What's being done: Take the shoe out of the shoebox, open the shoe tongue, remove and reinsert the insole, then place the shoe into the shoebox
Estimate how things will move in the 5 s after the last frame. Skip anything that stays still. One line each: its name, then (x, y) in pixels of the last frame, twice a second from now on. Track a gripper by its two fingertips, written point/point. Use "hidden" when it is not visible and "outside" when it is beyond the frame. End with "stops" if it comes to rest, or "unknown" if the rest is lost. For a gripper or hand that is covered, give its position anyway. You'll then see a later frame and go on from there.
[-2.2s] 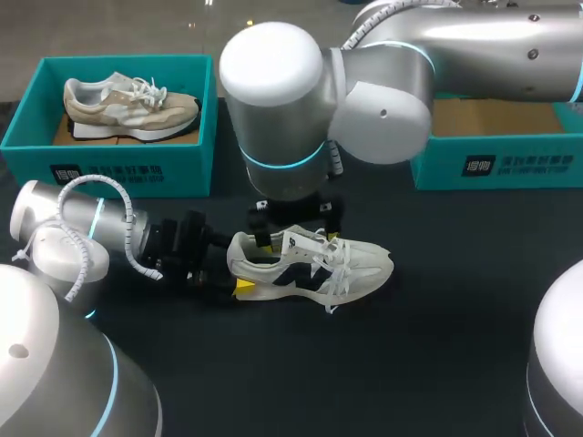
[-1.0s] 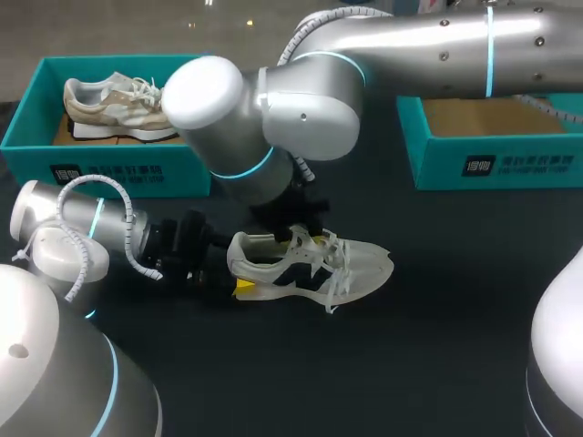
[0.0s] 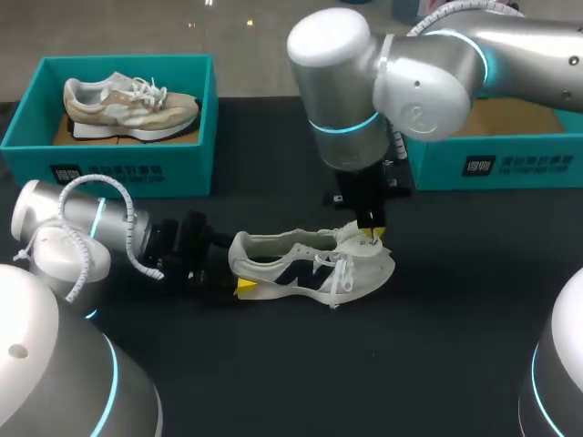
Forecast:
robot's right gripper: (373, 234)/(375, 234) (378, 258)/(382, 258) (356, 241)/(392, 244) (334, 208)/(383, 208) (321, 213)/(365, 192) (297, 229)/(331, 193) (308, 225)/(311, 213) (296, 231)/(296, 230) (275, 236)/(275, 236) (279, 246)/(279, 246) (295, 253)/(295, 253)

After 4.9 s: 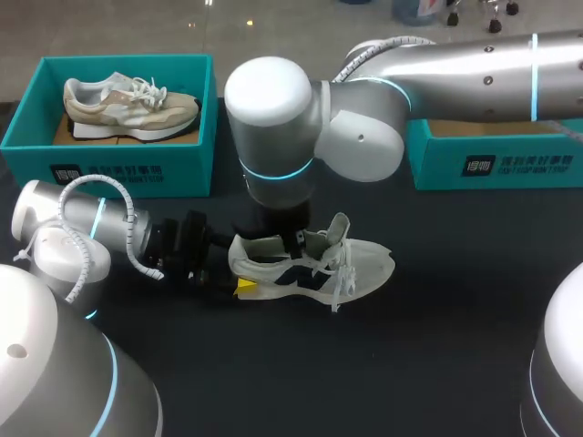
robot's right gripper: (292, 251)/(292, 251) (295, 257)/(295, 257) (291, 268)/(290, 264) (293, 268)/(292, 254) (294, 279)/(293, 263) (294, 276)/(294, 275) (300, 268)/(300, 268) (298, 262)/(298, 262) (286, 266)/(286, 257) (288, 273)/(289, 255) (290, 283)/(291, 269)

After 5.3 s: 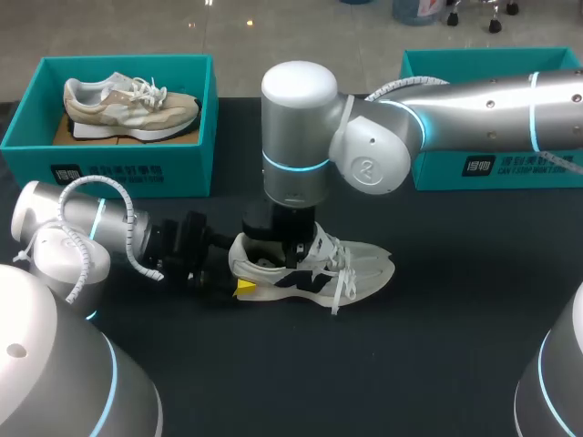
black insole with white logo: (309, 274) (310, 273) (309, 274) (309, 274) (309, 274) (309, 274) (309, 274) (310, 273) (313, 269) (316, 264) (306, 258)
robot's right gripper: (292, 279)/(292, 275) (294, 277)/(294, 274) (298, 253)/(298, 253) (297, 258)/(297, 258) (291, 262)/(291, 262) (283, 276)/(290, 258) (286, 281)/(290, 271) (288, 278)/(289, 275) (294, 274)/(295, 271) (299, 261)/(299, 258) (297, 245)/(297, 242)

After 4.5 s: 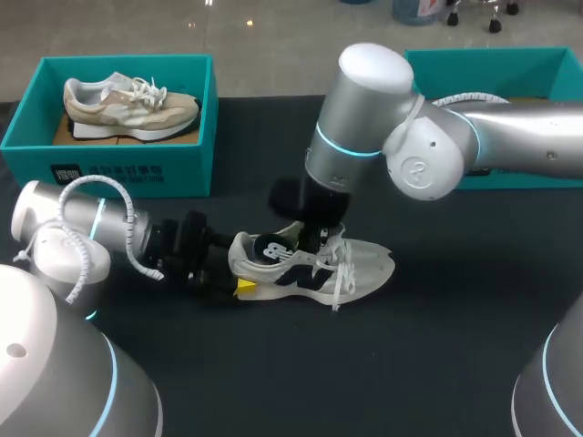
black insole with white logo: (316, 264) (306, 258) (296, 252) (290, 251) (284, 248) (273, 241) (251, 206) (247, 180) (244, 154) (255, 115) (267, 82)
robot's right gripper: (299, 261)/(299, 258) (297, 245)/(297, 242) (270, 233)/(270, 230) (265, 238)/(265, 226) (275, 240)/(272, 231) (262, 225)/(262, 225) (242, 191)/(242, 191) (239, 181)/(239, 180) (235, 142)/(235, 142) (249, 80)/(249, 80) (270, 51)/(270, 51)

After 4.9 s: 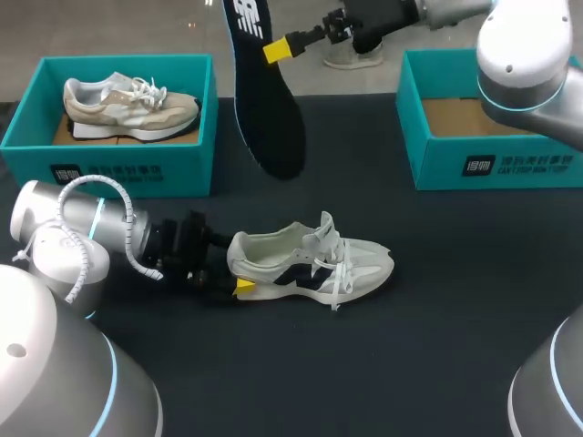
black insole with white logo: (266, 83) (272, 79) (299, 82) (339, 63) (360, 64) (373, 95) (375, 99) stops
robot's left gripper: (254, 257)/(253, 287) (254, 257)/(253, 287) (254, 257)/(253, 287) (254, 257)/(253, 287) (254, 257)/(253, 287) (254, 257)/(253, 287) (254, 257)/(253, 287) (254, 257)/(251, 291) (248, 254)/(245, 289) (240, 249)/(235, 282) (238, 249)/(234, 283)
robot's right gripper: (266, 55)/(267, 55) (273, 50)/(273, 50) (294, 57)/(294, 57) (337, 31)/(338, 31) (360, 28)/(360, 28) (377, 60)/(378, 60) (382, 68)/(383, 68) stops

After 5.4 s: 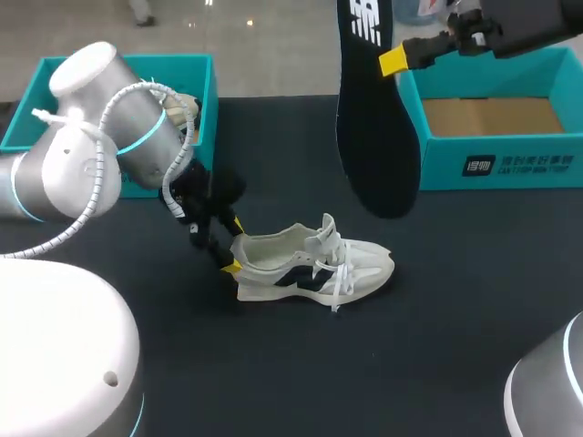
white sneaker with black stripes: (311, 267) (311, 267) (311, 267) (311, 267) (311, 267) (311, 267) (310, 267) (306, 264) (302, 261) (302, 260) (291, 252)
robot's left gripper: (237, 238)/(237, 270) (241, 230)/(242, 264) (243, 230)/(246, 264) (253, 221)/(254, 256) (279, 214)/(279, 247) (297, 228)/(297, 243) (298, 246)/(298, 248) (297, 249)/(297, 250) (289, 238)/(288, 240) (296, 235)/(294, 236) (293, 226)/(290, 226)

